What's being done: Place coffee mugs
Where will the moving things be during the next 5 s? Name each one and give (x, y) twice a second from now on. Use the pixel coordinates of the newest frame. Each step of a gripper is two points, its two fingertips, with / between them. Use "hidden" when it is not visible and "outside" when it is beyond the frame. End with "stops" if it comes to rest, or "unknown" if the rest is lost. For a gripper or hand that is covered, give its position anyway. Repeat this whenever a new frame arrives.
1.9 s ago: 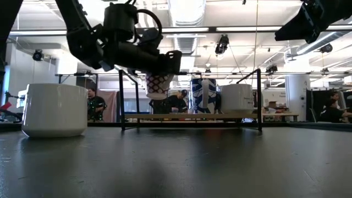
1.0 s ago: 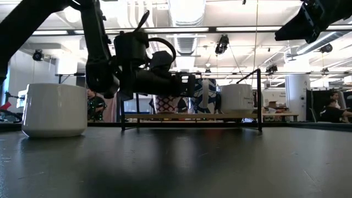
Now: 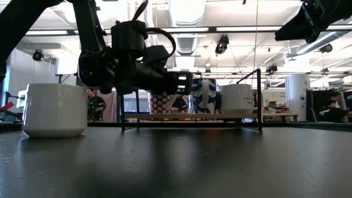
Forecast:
left gripper: (147, 90)/(184, 90) (145, 89)/(184, 90) (146, 86)/(193, 89) (178, 79)/(197, 85) (174, 73)/(180, 75) (163, 73)/(165, 72) (159, 79)/(161, 78) (159, 84)/(161, 82) (158, 87)/(161, 85) stops

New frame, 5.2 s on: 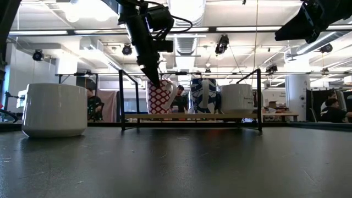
red and white patterned mug: (160, 97) (160, 97) (160, 97) (158, 97) (156, 96) (153, 97) (150, 99) stops
left gripper: (158, 88)/(160, 86) (160, 84)/(162, 82) (161, 89)/(162, 87) (159, 90)/(160, 88) (157, 90)/(158, 88) (154, 91)/(155, 90) (151, 94)/(153, 92) (151, 94)/(153, 92) (152, 92)/(154, 91) stops

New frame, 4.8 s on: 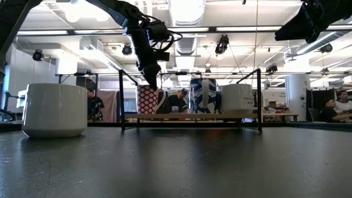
left gripper: (155, 91)/(156, 90) (153, 92)/(155, 90) (153, 85)/(155, 84) (157, 79)/(158, 77) (161, 81)/(163, 79) (162, 89)/(165, 86) (163, 91)/(167, 89) (161, 94)/(165, 92) (158, 96)/(161, 93) stops

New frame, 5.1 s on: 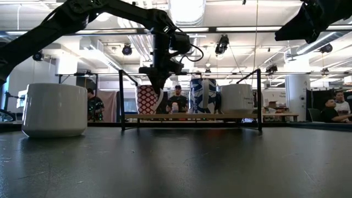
plain white mug: (55, 110) (55, 110) (55, 110) (55, 110) (55, 110) (55, 110) (55, 110) (56, 110) (60, 105) (97, 88) (119, 88)
left gripper: (157, 95)/(161, 93) (157, 91)/(162, 89) (162, 88)/(166, 86) (168, 79)/(171, 78) (158, 56)/(161, 55) (112, 48)/(116, 46) (49, 71)/(57, 69) (37, 101)/(45, 97) (50, 105)/(55, 101) (86, 82)/(90, 79) (110, 83)/(113, 80)

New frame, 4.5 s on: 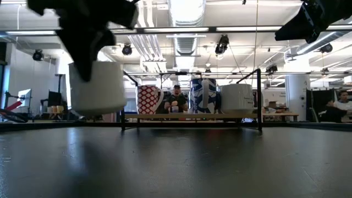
plain white mug: (97, 88) (119, 88) (142, 88) (158, 89) (152, 94) (146, 99) stops
left gripper: (86, 82)/(90, 79) (110, 83)/(113, 80) (135, 84)/(137, 81) (153, 85)/(155, 83) (149, 90)/(151, 88) (145, 94)/(147, 92) (141, 95)/(143, 93) (141, 91)/(143, 90) stops

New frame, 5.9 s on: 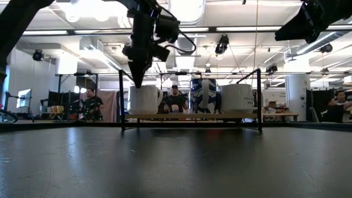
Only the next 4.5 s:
blue and white patterned mug: hidden hidden hidden hidden hidden hidden hidden hidden (82, 89) (132, 82)
left gripper: (137, 89)/(140, 87) (138, 73)/(140, 71) (110, 53)/(114, 51) outside outside outside outside outside (70, 71)/(74, 66) (121, 69)/(125, 65)

